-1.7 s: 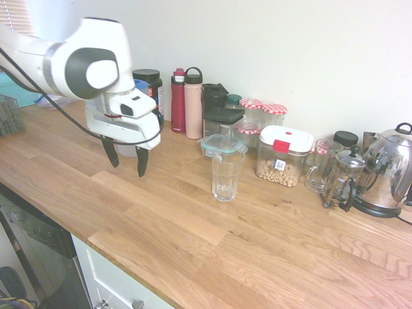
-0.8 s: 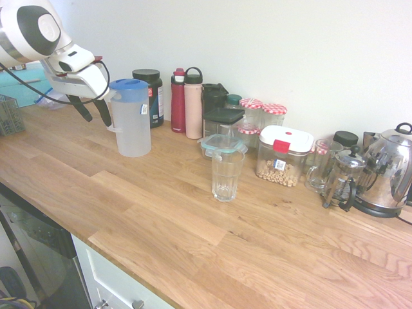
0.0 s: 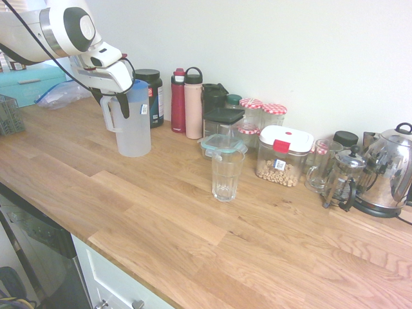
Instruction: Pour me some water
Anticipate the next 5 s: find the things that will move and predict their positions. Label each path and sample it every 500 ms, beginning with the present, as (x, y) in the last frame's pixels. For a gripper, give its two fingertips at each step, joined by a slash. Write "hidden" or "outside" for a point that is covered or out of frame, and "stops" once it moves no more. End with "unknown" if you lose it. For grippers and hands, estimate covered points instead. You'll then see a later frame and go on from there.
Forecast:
translucent pitcher with blue lid: (129, 118) (130, 118) (128, 118) (126, 116) (123, 118) (131, 135) (153, 161) (175, 178) (200, 180) (225, 182) (240, 182)
gripper: (126, 112)/(108, 108) (119, 107)/(108, 105) (119, 109)/(115, 108) (116, 111)/(115, 111) (108, 105)/(106, 105) (116, 124)/(114, 123) (134, 143)/(132, 142) (161, 185)/(157, 185) (217, 192)/(213, 192) (255, 159)/(251, 160) (256, 151)/(253, 152)

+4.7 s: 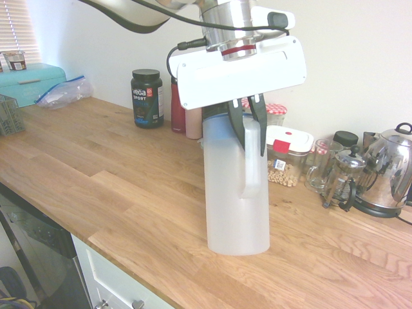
translucent pitcher with blue lid: (236, 183) (243, 181) (250, 178) (257, 176) (258, 181) (255, 179) (240, 167) (205, 156) (169, 135) (134, 114) (118, 109)
gripper: (256, 147)/(252, 149) (261, 150)/(258, 151) (261, 139)/(258, 140) (268, 127)/(265, 129) (270, 130)/(267, 132) (270, 136)/(266, 137) (260, 124)/(256, 125) (225, 132)/(221, 133) (143, 142)/(140, 141) (105, 109)/(103, 109) (99, 102)/(97, 103)

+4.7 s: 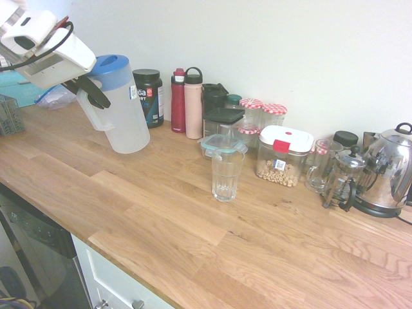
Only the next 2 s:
translucent pitcher with blue lid: (118, 104) (119, 113) (119, 120) stops
gripper: (106, 103)/(104, 103) (101, 104)/(100, 105) (115, 114)/(114, 114) (113, 113)/(111, 113) (112, 107)/(105, 108)

